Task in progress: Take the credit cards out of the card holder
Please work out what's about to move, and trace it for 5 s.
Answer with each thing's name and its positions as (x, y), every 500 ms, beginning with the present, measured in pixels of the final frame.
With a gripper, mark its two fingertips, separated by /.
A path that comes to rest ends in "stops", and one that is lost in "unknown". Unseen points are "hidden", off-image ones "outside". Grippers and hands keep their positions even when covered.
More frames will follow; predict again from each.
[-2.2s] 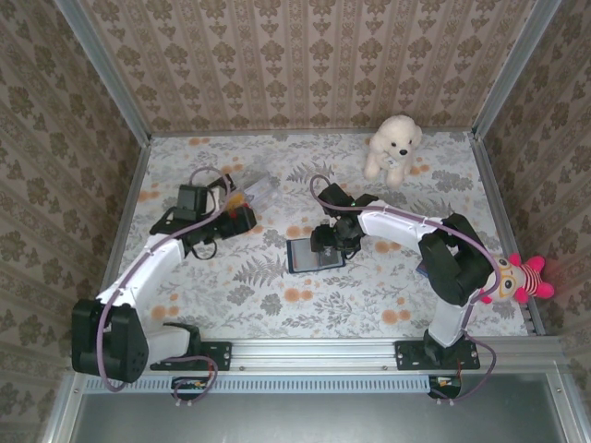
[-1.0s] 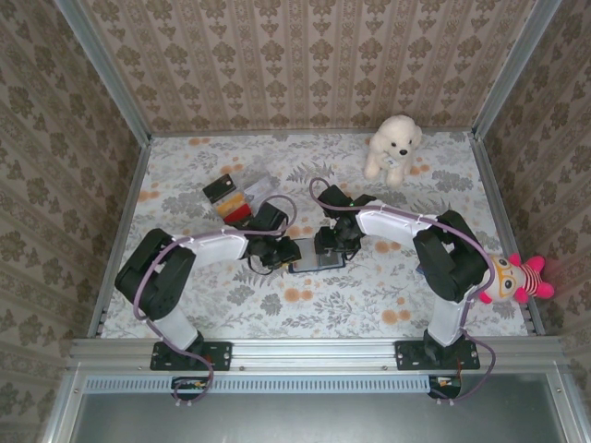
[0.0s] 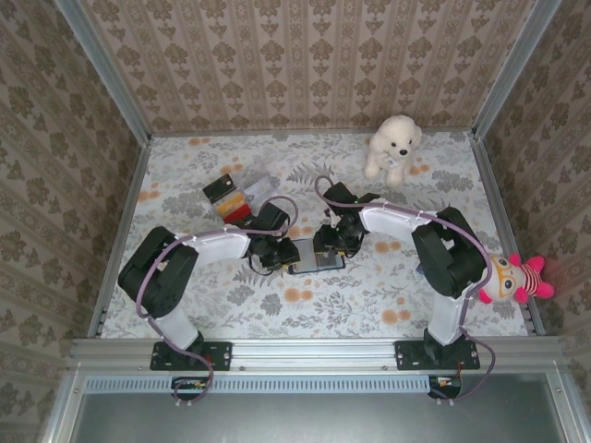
black credit card: (327, 253) (325, 253) (315, 251) (305, 252) (303, 254) stops
robot's left gripper: (291, 263)/(296, 261) (291, 263)/(296, 261) (291, 263)/(296, 261) (286, 265)/(292, 263) (269, 262)/(277, 259) (285, 251)/(288, 249) (288, 258)/(288, 258) stops
robot's right gripper: (319, 252)/(335, 253) (319, 251)/(336, 253) (310, 247)/(324, 250) (310, 247)/(323, 250) (321, 247)/(335, 249) (306, 248)/(314, 250) (308, 250)/(313, 251) stops

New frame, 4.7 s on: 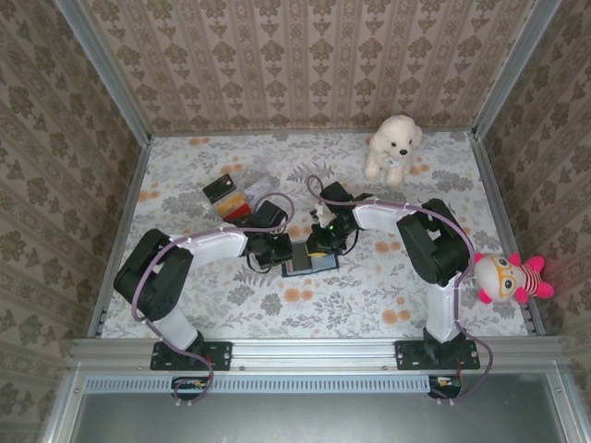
black credit card: (302, 257) (306, 256) (309, 247) (309, 233) (309, 220) (308, 207) (307, 203) (300, 205) (267, 199) (220, 188) (214, 182)
robot's left gripper: (287, 259)/(288, 259) (285, 260)/(288, 259) (273, 250)/(286, 244) (259, 253)/(284, 238) (284, 238)/(304, 226) (309, 209)/(315, 204) (309, 203)/(311, 201) (303, 209)/(303, 209) (272, 197)/(273, 197) (219, 190)/(219, 190) (216, 187)/(216, 187)
robot's right gripper: (308, 254)/(310, 255) (315, 252)/(316, 252) (323, 252)/(323, 252) (324, 243)/(325, 243) (320, 222)/(320, 222) (319, 203)/(319, 203) (319, 202)/(319, 202) (319, 199)/(326, 209) (328, 206)/(345, 218) (337, 215)/(356, 225) (338, 215)/(359, 227)

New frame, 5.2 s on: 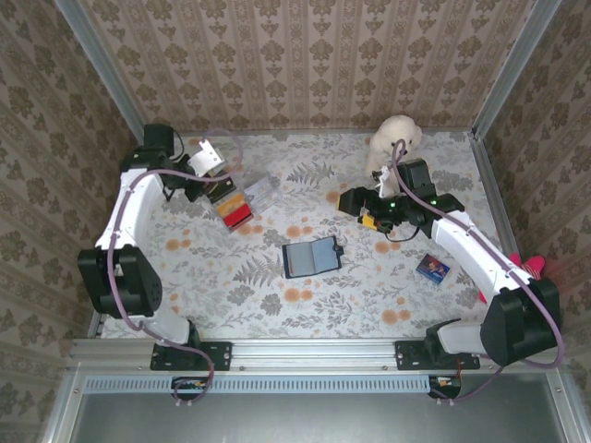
robot's left gripper: (215, 183)/(215, 183) (219, 182)/(219, 182) (218, 185)/(219, 187) (217, 182)/(217, 182) (217, 185)/(218, 186) (225, 193)/(225, 193) (223, 191)/(226, 196) (217, 180)/(222, 187) (201, 159)/(218, 169) (190, 182)/(222, 185) (167, 205)/(200, 192)
robot's right gripper: (337, 207)/(358, 220) (336, 205)/(357, 219) (334, 206)/(355, 220) (334, 206)/(355, 220) (334, 205)/(355, 220) (334, 205)/(354, 220) (333, 205)/(354, 220) (333, 205)/(353, 220) (330, 212)/(355, 224) (304, 253)/(333, 249) (293, 268)/(321, 257)

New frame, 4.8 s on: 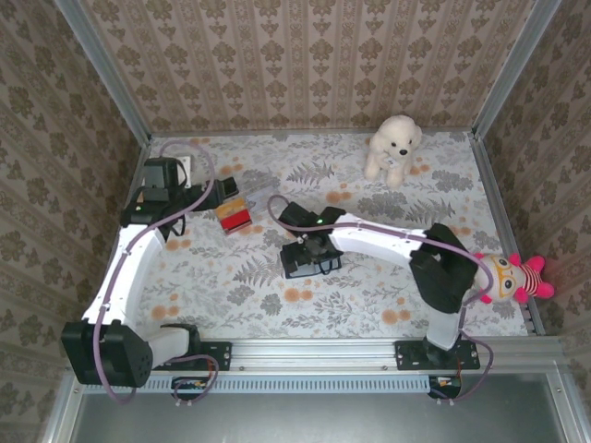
robot's left gripper: (181, 192)/(215, 188) (162, 221)/(189, 202) (180, 226)/(204, 207) (214, 233)/(238, 216) (241, 237)/(261, 223) (266, 239)/(280, 229) (290, 240)/(297, 235) (295, 257)/(296, 256) (296, 257)/(296, 257) (298, 253)/(302, 251) (295, 259)/(297, 258)
robot's right gripper: (293, 264)/(321, 255) (295, 268)/(322, 258) (294, 267)/(322, 256) (298, 264)/(318, 258) (300, 261)/(314, 259) (301, 261)/(314, 260) (304, 260)/(315, 260) (306, 258)/(317, 257) (317, 253)/(330, 251) (312, 237)/(323, 235) (306, 250)/(312, 250)

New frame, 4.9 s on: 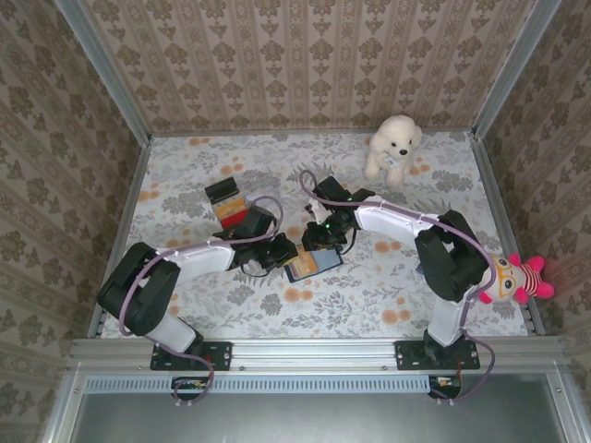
robot's right gripper: (306, 249)/(313, 249) (309, 251)/(314, 252) (310, 255)/(314, 256) (310, 257)/(313, 257) (310, 258)/(312, 258) (312, 258)/(313, 258) (308, 259)/(312, 259) stops

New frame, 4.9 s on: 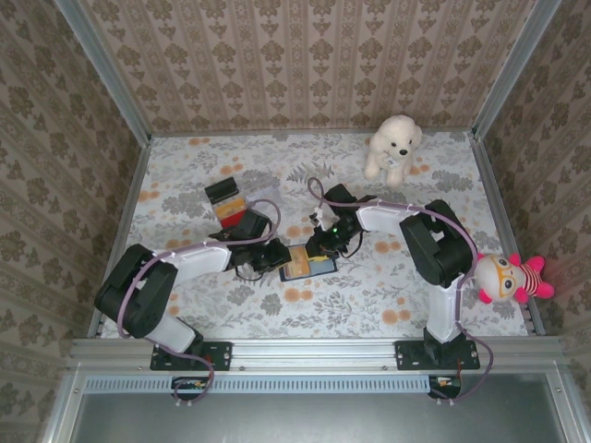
orange credit card: (298, 261) (300, 261) (301, 261) (302, 260) (302, 259) (303, 259) (303, 259) (302, 259) (301, 259) (303, 257) (313, 251)
robot's right gripper: (307, 258)/(311, 259) (305, 259)/(309, 260) (307, 259)/(311, 260) (310, 257)/(314, 257) (309, 259)/(312, 259) (312, 258)/(313, 258) (310, 257)/(316, 258) (308, 258)/(312, 258) (308, 257)/(309, 257) (310, 254)/(311, 255) (320, 246)/(320, 246)

